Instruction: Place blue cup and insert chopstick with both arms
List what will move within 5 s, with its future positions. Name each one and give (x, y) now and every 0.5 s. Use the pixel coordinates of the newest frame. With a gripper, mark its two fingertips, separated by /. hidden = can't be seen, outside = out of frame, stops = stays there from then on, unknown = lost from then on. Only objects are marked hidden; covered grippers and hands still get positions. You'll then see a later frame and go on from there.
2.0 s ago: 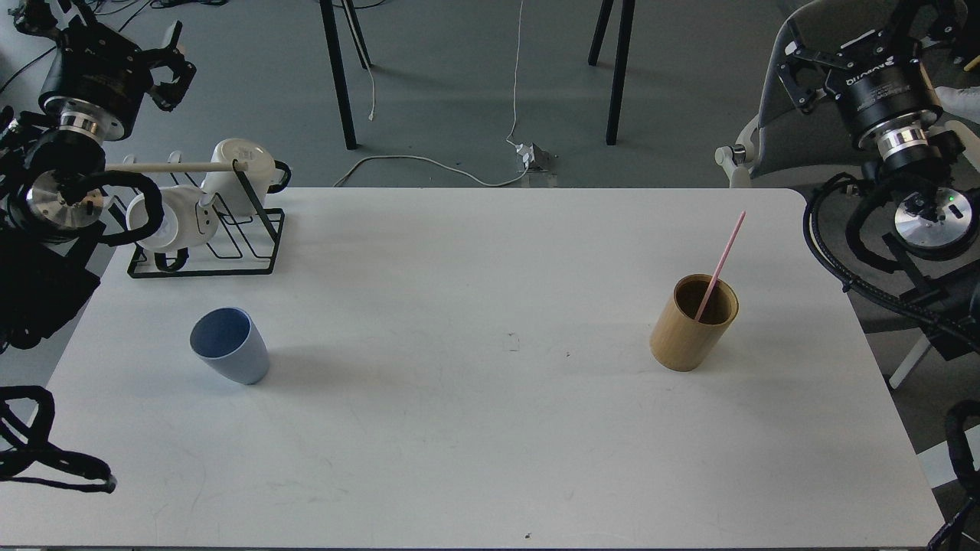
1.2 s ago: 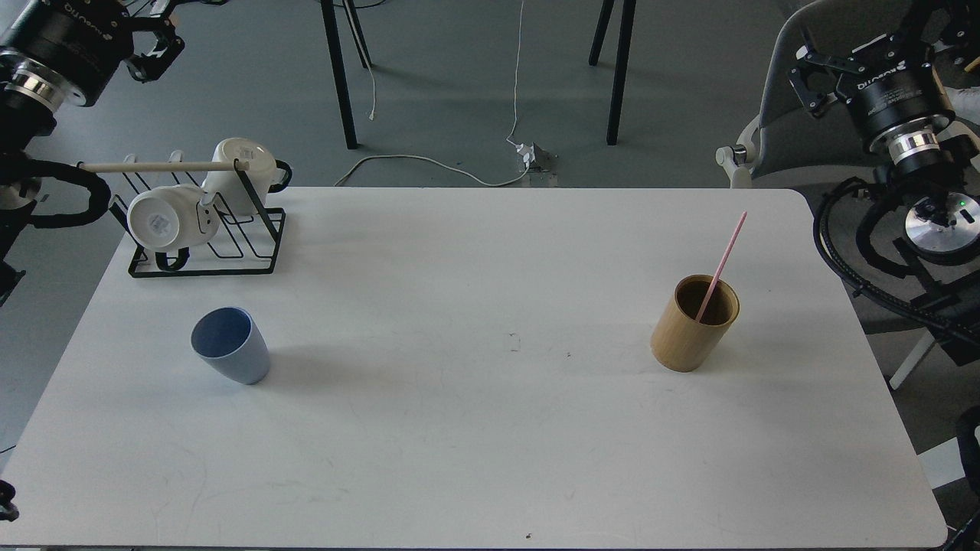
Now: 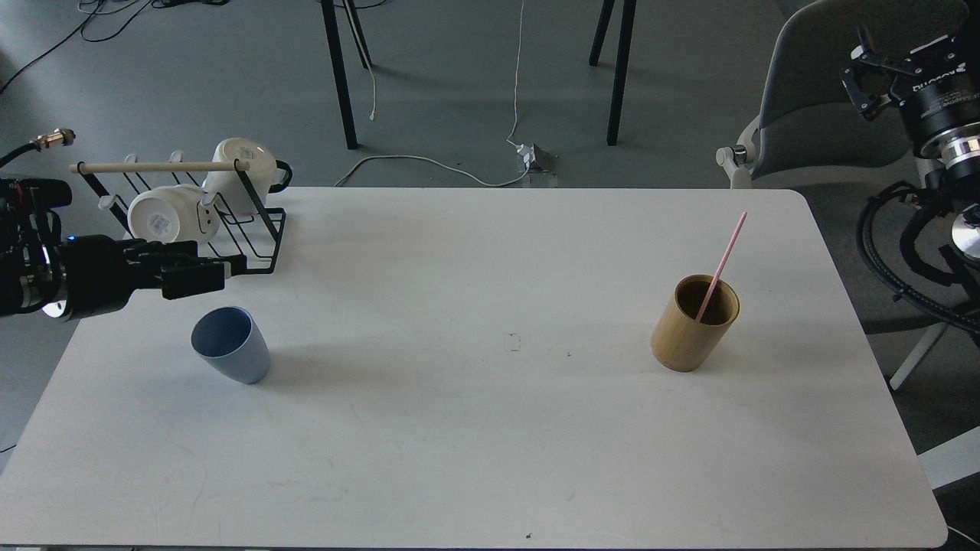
blue cup: (230, 346) (230, 346) (238, 346) (288, 301) (433, 284) (525, 321) (538, 350) (535, 360) stops
robot's left gripper: (236, 259)/(192, 249) (217, 312)/(186, 303) (208, 320)/(204, 319) (240, 270)/(239, 269) (422, 240)/(421, 238) (538, 279)/(537, 277) (525, 322)/(523, 319) (528, 336)/(514, 317) (552, 219)/(505, 204) outside/(378, 23) outside/(259, 4)
robot's right gripper: outside/(864, 21) outside/(885, 21) outside/(892, 18) outside/(906, 12) outside outside outside outside outside outside/(946, 17) (888, 9)/(879, 78)

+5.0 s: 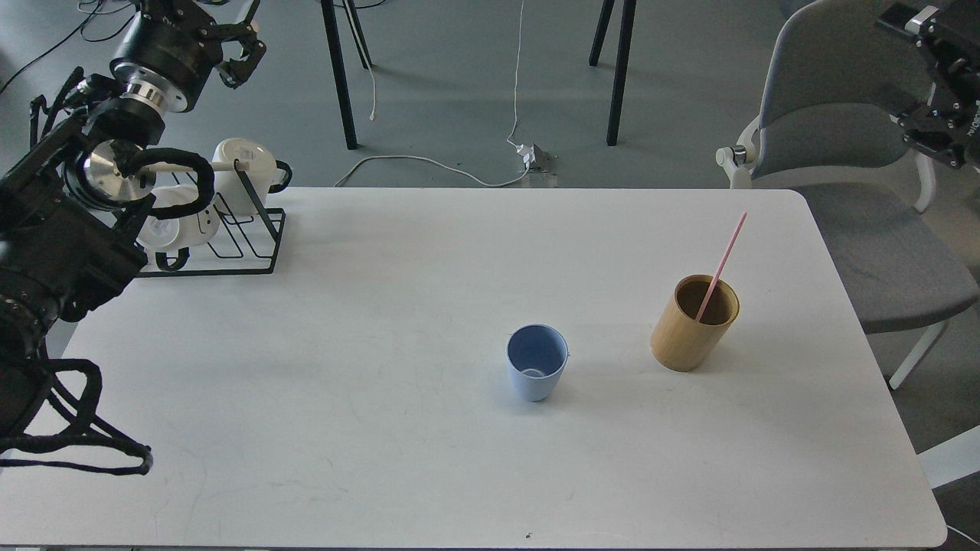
pink chopstick: (714, 282) (710, 280) (706, 279) (708, 274) (756, 202) (637, 156) (571, 243) (533, 308) (531, 314) stops
robot's left gripper: outside/(259, 8) outside/(285, 41) outside/(285, 44) outside/(283, 39) outside/(280, 35) outside/(279, 33) outside/(279, 32) outside/(272, 27) outside/(266, 28) outside/(266, 28) outside/(275, 35)
robot's right gripper: (884, 15)/(877, 82) (728, 234)/(760, 242) (701, 252)/(708, 252) (708, 247)/(709, 247) (770, 143)/(771, 143) (633, 119)/(633, 119) (541, 217)/(542, 216) (523, 252)/(530, 251) (514, 256)/(558, 248) outside/(687, 19) outside

